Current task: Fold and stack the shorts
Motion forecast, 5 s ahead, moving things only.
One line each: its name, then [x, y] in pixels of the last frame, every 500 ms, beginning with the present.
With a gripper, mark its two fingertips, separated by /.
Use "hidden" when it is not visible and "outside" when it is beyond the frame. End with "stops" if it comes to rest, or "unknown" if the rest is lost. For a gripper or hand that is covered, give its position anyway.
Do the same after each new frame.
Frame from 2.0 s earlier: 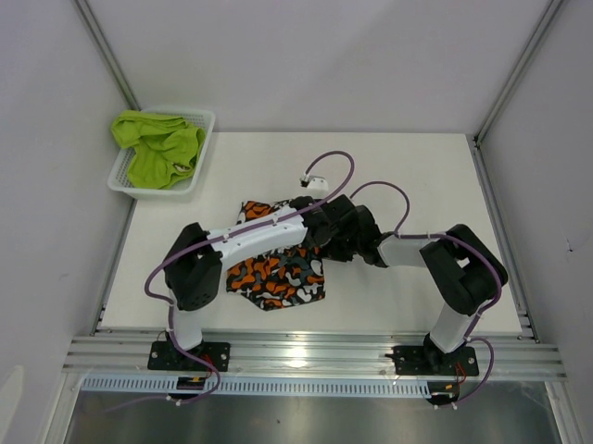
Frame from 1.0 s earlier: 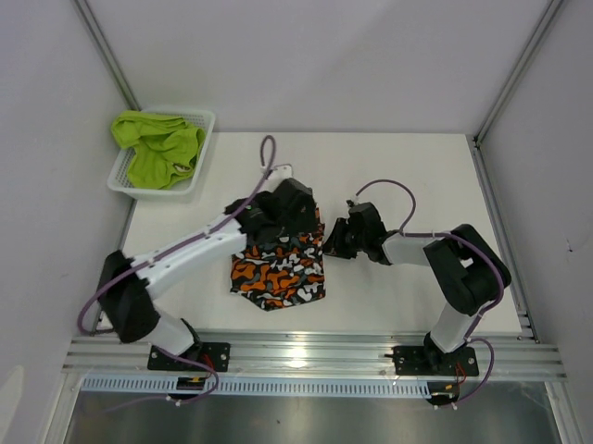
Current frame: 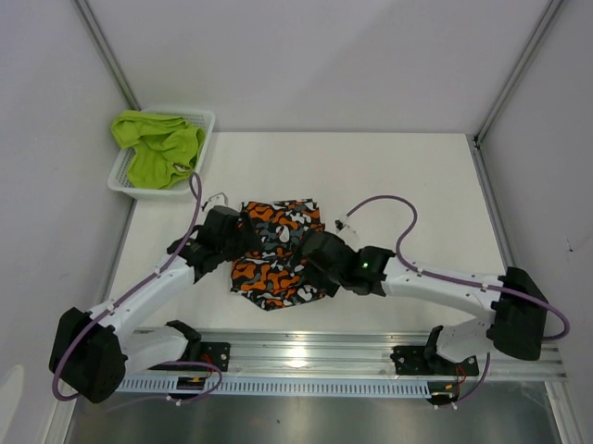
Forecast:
orange camouflage shorts: [279, 253] [279, 253] [278, 243] [293, 230] [310, 229] [308, 229] [308, 228] [316, 228] [323, 231] [325, 234] [326, 235]
robot's left gripper: [232, 251]/[259, 241] [217, 249]/[246, 237] [206, 250]/[236, 239] [210, 251]/[240, 241] [236, 238]/[264, 228] [245, 205]/[270, 197] [251, 209]/[275, 204] [266, 230]/[280, 227] [272, 255]/[279, 253] [261, 265]/[282, 259] [242, 252]/[264, 244]
robot's right gripper: [285, 263]/[311, 281] [268, 285]/[290, 308] [275, 267]/[290, 291] [335, 257]/[336, 257] [355, 222]/[384, 229] [338, 238]/[365, 248] [351, 246]/[352, 246] [358, 237]/[358, 237] [365, 227]/[366, 227] [372, 223]/[386, 225] [357, 212]/[382, 215]

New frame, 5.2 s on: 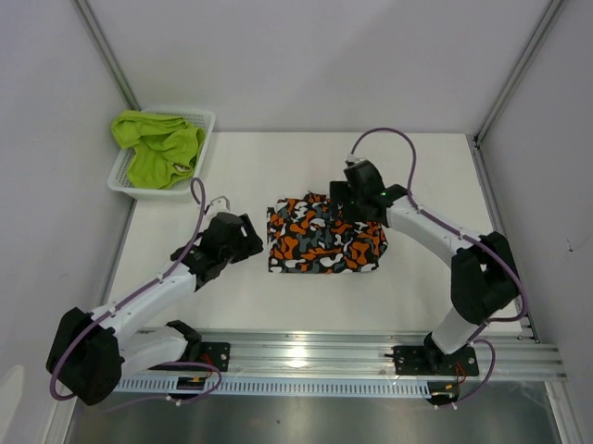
orange camouflage shorts: [326, 235] [351, 245] [376, 256] [382, 258] [382, 258] [384, 258] [401, 261] [435, 271] [455, 277] stops
robot's left gripper: [238, 250]/[260, 241] [235, 259]/[257, 251] [239, 259]/[261, 252] [276, 254]/[298, 250] [313, 256]/[333, 253] [332, 254]/[348, 252] [356, 256]/[356, 256] [397, 279]/[397, 279] [400, 277]/[421, 279] [286, 203]/[316, 197] [179, 155]/[200, 136]
robot's right gripper: [332, 216]/[358, 216] [305, 235]/[330, 230] [352, 251]/[380, 250] [366, 235]/[399, 237] [382, 221]/[415, 228] [386, 219]/[417, 228] [384, 222]/[415, 230] [388, 215]/[419, 224] [395, 208]/[427, 218] [393, 206]/[424, 215] [380, 214]/[408, 221]

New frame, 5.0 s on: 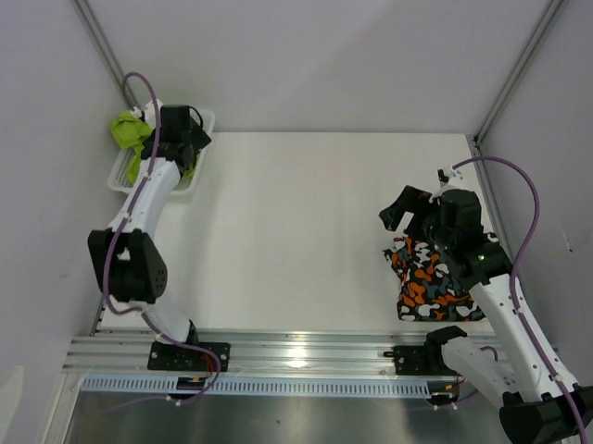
lime green shorts: [159, 147] [160, 147] [160, 148] [168, 133] [176, 118] [237, 97] [128, 172] [185, 184] [269, 188] [286, 191] [286, 191]
robot's left gripper: [178, 159]/[200, 140] [180, 155]/[190, 134] [201, 145]/[201, 145] [186, 121]/[186, 121] [162, 57]/[162, 57] outside [64, 71]/[64, 71] [179, 61]/[179, 61] [319, 134]/[319, 134] [333, 133]/[333, 133] [329, 133]/[329, 133]
robot's right gripper: [382, 213]/[411, 220] [375, 220]/[403, 225] [371, 220]/[399, 225] [368, 224]/[394, 229] [366, 226]/[391, 230] [367, 226]/[394, 230] [369, 226]/[395, 230] [369, 226]/[395, 230] [366, 226]/[392, 230] [359, 220]/[382, 227] [347, 211]/[360, 221]

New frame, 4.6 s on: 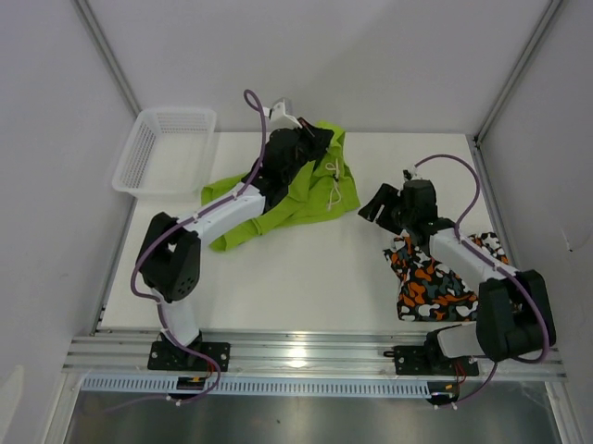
lime green shorts: [286, 191] [286, 191] [285, 191] [281, 194] [267, 238] [276, 240] [282, 238] [290, 238] stops
robot's left gripper: [331, 132]/[331, 132] [328, 136]/[328, 136] [328, 136]/[328, 136] [317, 144]/[317, 144] [293, 154]/[293, 154] [318, 140]/[346, 139] [243, 163]/[277, 161] [236, 253]/[266, 250] [255, 260]/[272, 257] [246, 244]/[252, 243] [240, 251]/[253, 247]
robot's right gripper: [359, 213]/[376, 220] [341, 207]/[355, 218] [344, 195]/[355, 205] [351, 208]/[351, 208] [341, 248]/[341, 248] [340, 246]/[340, 246] [354, 245]/[354, 245] [370, 245]/[370, 245] [370, 247]/[370, 247] stops

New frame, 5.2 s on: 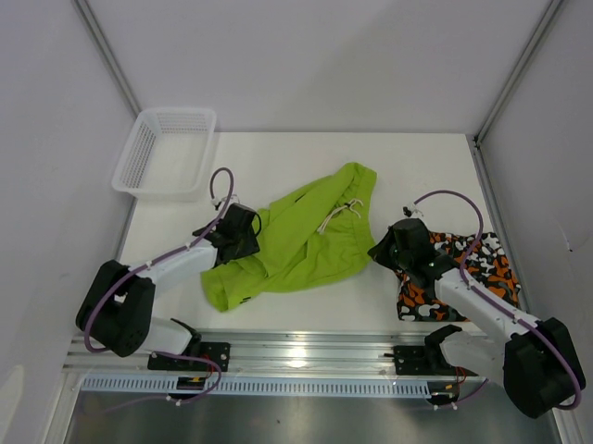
lime green shorts: [292, 239] [293, 239] [293, 243] [289, 236] [283, 233] [285, 234] [285, 226] [289, 219] stops
robot's left gripper: [240, 250]/[254, 246] [249, 252]/[257, 250] [244, 234]/[244, 234] [233, 149]/[233, 149] [223, 111]/[223, 111] [213, 115]/[239, 103] [193, 176]/[221, 160] [203, 246]/[221, 233] [215, 247]/[225, 239] [221, 240]/[221, 240] [200, 219]/[200, 219]
robot's right gripper: [371, 252]/[371, 252] [372, 251]/[372, 251] [376, 261]/[376, 261] [382, 277]/[382, 277] [381, 279]/[381, 279] [378, 284]/[378, 284] [377, 253]/[377, 253] [392, 235]/[392, 235] [393, 235]/[393, 235] [392, 236]/[392, 236] [395, 242]/[395, 242]

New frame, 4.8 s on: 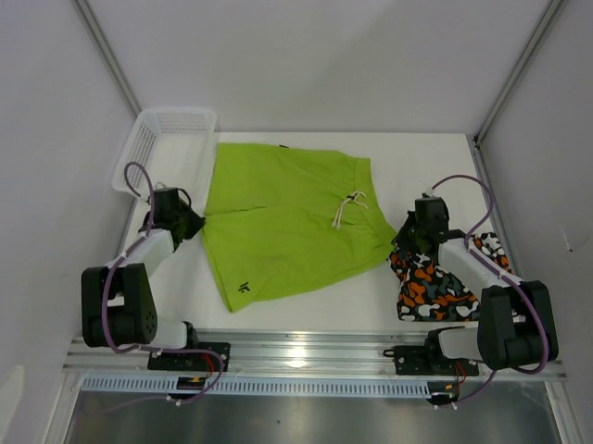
lime green shorts: [289, 221] [288, 222] [288, 222] [288, 222] [288, 222] [288, 222] [290, 222] [297, 223] [302, 225] [300, 210] [291, 196]
robot's left gripper: [203, 223]/[203, 223] [193, 222]/[207, 204] [215, 253]/[232, 238] [225, 294]/[240, 277] [225, 308]/[237, 290] [231, 308]/[240, 293] [240, 302]/[240, 301] [233, 298]/[233, 298] [227, 285]/[227, 285] [211, 237]/[211, 237] [201, 183]/[201, 183]
robot's right gripper: [395, 241]/[395, 241] [395, 243]/[395, 243] [395, 242]/[395, 242] [394, 242]/[394, 242] [393, 244]/[393, 244] [395, 243]/[395, 243] [395, 243]/[395, 243] [403, 244]/[403, 244] [399, 262]/[399, 262] [398, 242]/[398, 242] [390, 210]/[390, 210]

